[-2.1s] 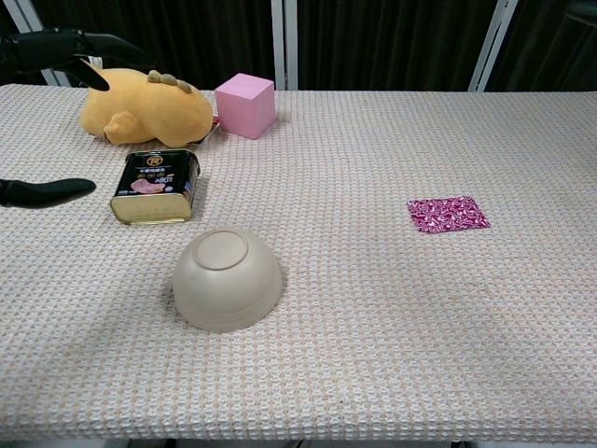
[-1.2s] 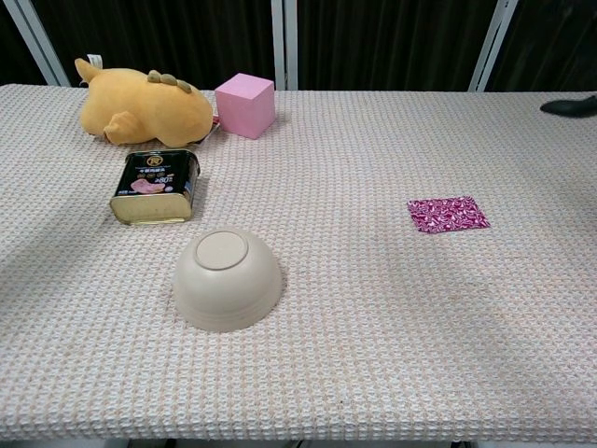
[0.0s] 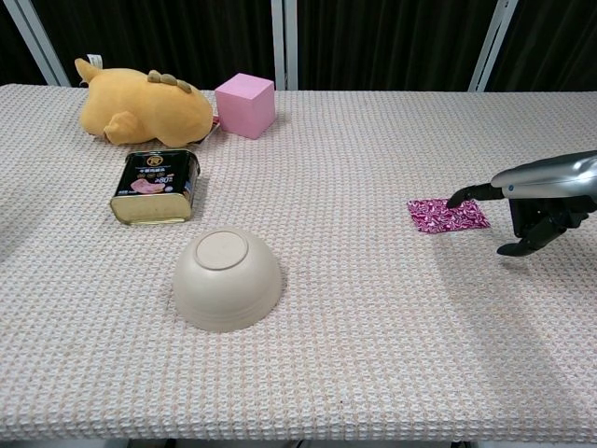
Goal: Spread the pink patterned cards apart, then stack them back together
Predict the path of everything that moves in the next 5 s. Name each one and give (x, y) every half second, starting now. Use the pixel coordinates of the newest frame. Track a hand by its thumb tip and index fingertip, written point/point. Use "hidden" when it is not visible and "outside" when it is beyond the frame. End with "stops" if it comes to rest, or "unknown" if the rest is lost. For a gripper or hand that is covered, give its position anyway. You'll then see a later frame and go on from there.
pink patterned card: (449, 215) (451, 217) (477, 235) (501, 250) (513, 258) stops
pink patterned card: (450, 216) (450, 216) (450, 216) (450, 216) (450, 216) (450, 216) (458, 213) (471, 209) (520, 207) (538, 210) (538, 210)
right robot hand: (498, 251)/(449, 206) (506, 261)/(452, 217) (537, 281)/(478, 235) (566, 298)/(502, 251) (561, 273)/(500, 228) (512, 250)/(460, 206) (503, 250)/(454, 209) (515, 251)/(467, 211) (562, 249)/(514, 209) (575, 231)/(527, 189) (534, 197)/(483, 110)

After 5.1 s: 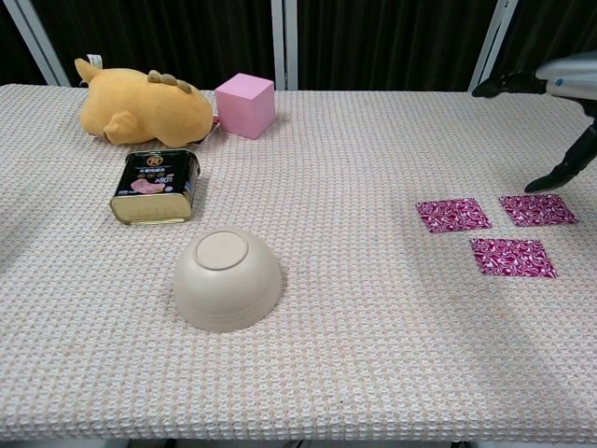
pink patterned card: (453, 216) (453, 216) (453, 216) (453, 216) (453, 216) (453, 216) (455, 213) (468, 209) (502, 234) (509, 253) (507, 252)
right robot hand: (526, 190)/(474, 94) (460, 217)/(424, 153) (463, 229)/(431, 175) (465, 234)/(435, 187) (462, 235)/(436, 195) (461, 235)/(440, 199) (461, 231)/(444, 197) (476, 225)/(462, 194) (512, 251)/(495, 218) (523, 270)/(502, 234) (525, 269)/(496, 227)

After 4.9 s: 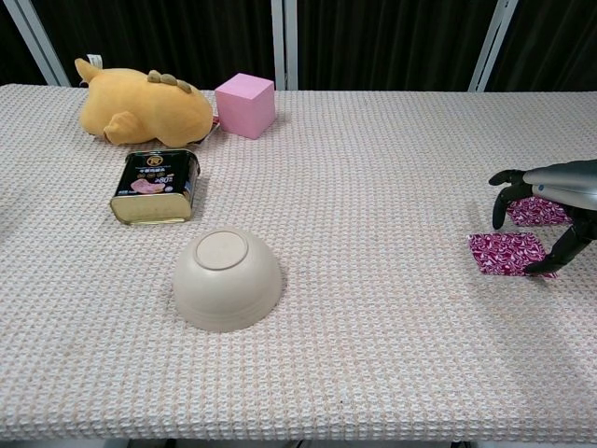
pink patterned card: (538, 210) (538, 210) (538, 210) (538, 210) (538, 210) (539, 211) (533, 221) (522, 237) (506, 247) (510, 255) (510, 255)
right robot hand: (525, 270)/(496, 228) (546, 248)/(520, 205) (571, 221)/(549, 178) (555, 227)/(535, 187) (543, 227)/(524, 190) (541, 226)/(526, 194) (538, 235)/(523, 204) (531, 253)/(515, 219) (514, 263)/(497, 229) (522, 269)/(496, 226) (531, 274)/(505, 231)

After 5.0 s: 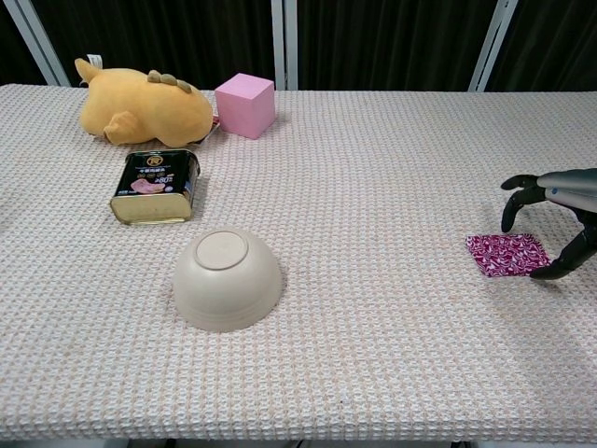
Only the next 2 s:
right robot hand: (531, 274)/(505, 231) (531, 278)/(507, 235) (532, 280)/(511, 239) (533, 281)/(502, 229) (570, 245)/(531, 148)

